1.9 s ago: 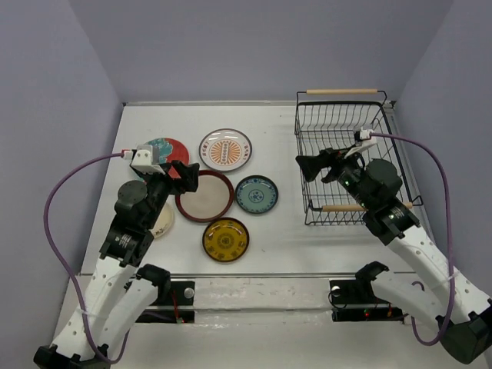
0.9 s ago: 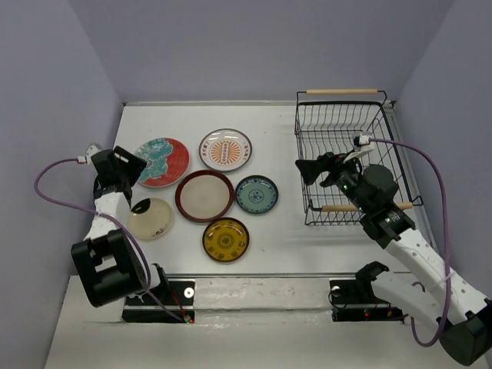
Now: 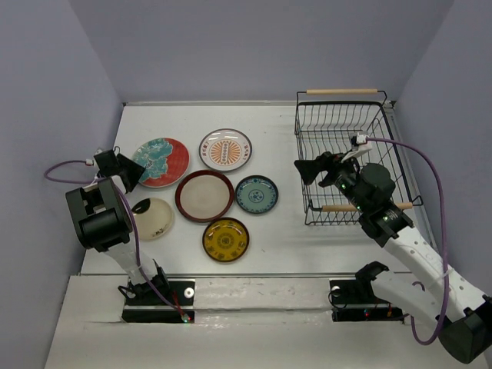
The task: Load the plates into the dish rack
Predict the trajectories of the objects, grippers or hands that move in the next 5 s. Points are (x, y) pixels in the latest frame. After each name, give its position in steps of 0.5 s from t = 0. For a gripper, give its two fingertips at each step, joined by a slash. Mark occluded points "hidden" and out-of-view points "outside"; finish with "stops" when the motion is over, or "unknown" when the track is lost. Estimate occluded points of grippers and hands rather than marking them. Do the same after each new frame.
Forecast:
red and teal floral plate: (161, 162) (164, 156) (161, 152) (190, 136) (223, 146) (250, 146) (326, 116) (361, 126) (375, 134) stops
robot's left gripper: (136, 179)/(143, 168) (141, 162)/(141, 162) (139, 167)/(139, 167) (153, 137)/(153, 136) (192, 148)/(192, 148) (199, 159)/(203, 154) (213, 178)/(225, 185) (203, 186)/(222, 200) stops
robot's right gripper: (296, 159)/(316, 156) (294, 160)/(314, 157) (279, 164)/(296, 158) (258, 150)/(274, 146) (245, 147)/(262, 146) (251, 151)/(252, 151) (348, 107)/(350, 107) (382, 117)/(384, 117) (390, 122)/(392, 122) (391, 125)/(393, 124) (392, 120)/(394, 120)

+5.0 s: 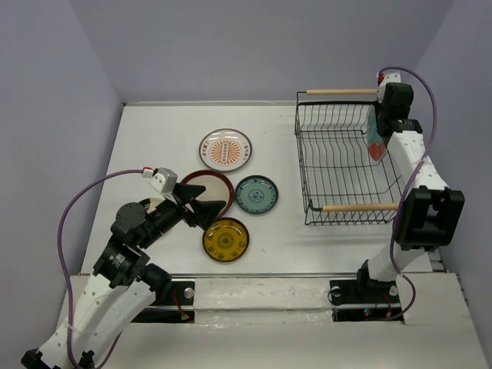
white plate with orange sunburst: (225, 150) (225, 150) (225, 150) (225, 150) (225, 150) (225, 150) (225, 150) (227, 149) (226, 138) (223, 128) (236, 150)
robot's left gripper: (206, 187)/(225, 200) (206, 186)/(225, 200) (206, 186)/(226, 199) (206, 185)/(226, 196) (188, 179)/(211, 181) (182, 162)/(199, 154) (191, 142)/(201, 136) (201, 155)/(206, 153) (202, 141)/(202, 141) (195, 125)/(195, 124) (204, 148)/(204, 148)
robot's right gripper: (392, 119)/(394, 119) (390, 121)/(392, 120) (385, 124)/(387, 124) (377, 118)/(394, 117) (336, 93)/(361, 95) (262, 153)/(280, 147) (278, 163)/(294, 155) (279, 169)/(295, 161) (272, 172)/(289, 163) (254, 160)/(274, 150) (259, 150)/(275, 144)

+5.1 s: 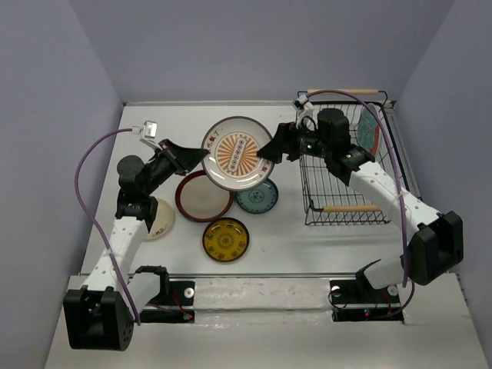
white plate with orange sunburst: (238, 154) (274, 139) (338, 104) (355, 128) (358, 133) (355, 134) stops
robot's left gripper: (206, 149)/(206, 149) (201, 165)/(214, 166) (199, 178)/(219, 184) (198, 178)/(218, 184) (198, 178)/(218, 184) (198, 179)/(219, 184) (195, 179)/(217, 182) (176, 190)/(199, 183) (169, 205)/(188, 191) (177, 214)/(191, 201) (186, 212)/(193, 204)
robot's right gripper: (257, 153)/(271, 148) (281, 140)/(282, 140) (360, 102)/(361, 102) (372, 124)/(373, 124) (373, 128)/(374, 128) (369, 130)/(370, 130) (354, 121)/(377, 121) (339, 116)/(363, 120) (305, 146)/(325, 146) (298, 151)/(315, 149) (294, 154)/(310, 152)

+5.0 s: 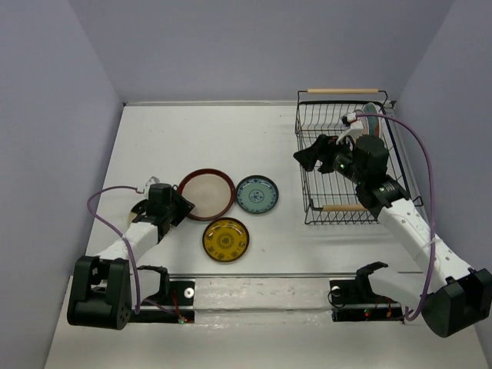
beige plate with dark red rim: (206, 194) (208, 192) (207, 185) (210, 161) (233, 169) (263, 141) (339, 107) (349, 122) (344, 130) (340, 130) (340, 129)
robot's left gripper: (186, 212)/(193, 204) (189, 208)/(192, 205) (184, 201)/(184, 201) (184, 171)/(184, 171) (200, 178)/(200, 178) (189, 168)/(208, 170) (189, 181)/(210, 187) (193, 183)/(214, 191) stops
robot's right gripper: (294, 154)/(310, 152) (292, 155)/(308, 153) (283, 162)/(298, 159) (254, 168)/(268, 164) (241, 171)/(246, 169) (257, 158)/(260, 157) (354, 100)/(360, 101) (356, 120)/(362, 119) (354, 127)/(359, 127) (349, 126)/(354, 126) (347, 124)/(355, 124)

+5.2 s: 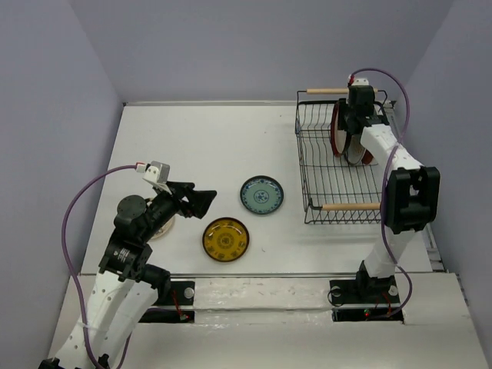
small blue-green patterned plate: (261, 194) (261, 194) (261, 194) (262, 194) (264, 193) (256, 181) (255, 161) (289, 132) (316, 123) (322, 134) (324, 138)
robot's left gripper: (195, 184)/(215, 191) (195, 184)/(216, 190) (206, 189)/(224, 190) (228, 194)/(240, 192) (246, 189)/(246, 189) (236, 176)/(236, 176) (221, 174)/(224, 175) (181, 174)/(205, 180) (182, 178)/(206, 184) stops
robot's right gripper: (346, 122)/(357, 122) (340, 119)/(363, 120) (330, 114)/(351, 119) (287, 156)/(299, 154) (289, 161)/(300, 156) (284, 162)/(299, 157) (257, 179)/(258, 178) (302, 123)/(304, 123) (327, 126)/(329, 126) (336, 130)/(337, 130) (332, 136)/(333, 136)

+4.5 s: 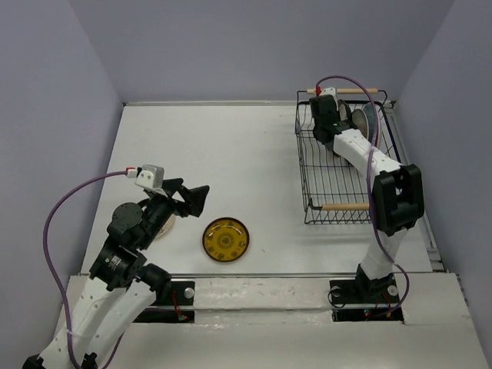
yellow patterned plate: (226, 240) (226, 240) (226, 240) (226, 240) (226, 240) (230, 239) (241, 219) (250, 198) (259, 167) (295, 125) (321, 113)
robot's left gripper: (183, 179)/(208, 185) (185, 179)/(209, 185) (190, 181)/(214, 186) (205, 209)/(225, 206) (196, 237)/(216, 228) (204, 239)/(215, 235) (220, 228)/(220, 228) (228, 199)/(228, 199) (209, 185)/(227, 188) (195, 181)/(216, 185) (195, 181)/(215, 184)
robot's right gripper: (336, 131)/(337, 131) (331, 137)/(333, 136) (321, 138)/(338, 137) (302, 128)/(321, 127) (290, 148)/(307, 146) (287, 149)/(304, 146) (262, 168)/(274, 159) (252, 183)/(267, 170) (253, 186)/(254, 185) (329, 114)/(331, 114) (328, 123)/(329, 123)

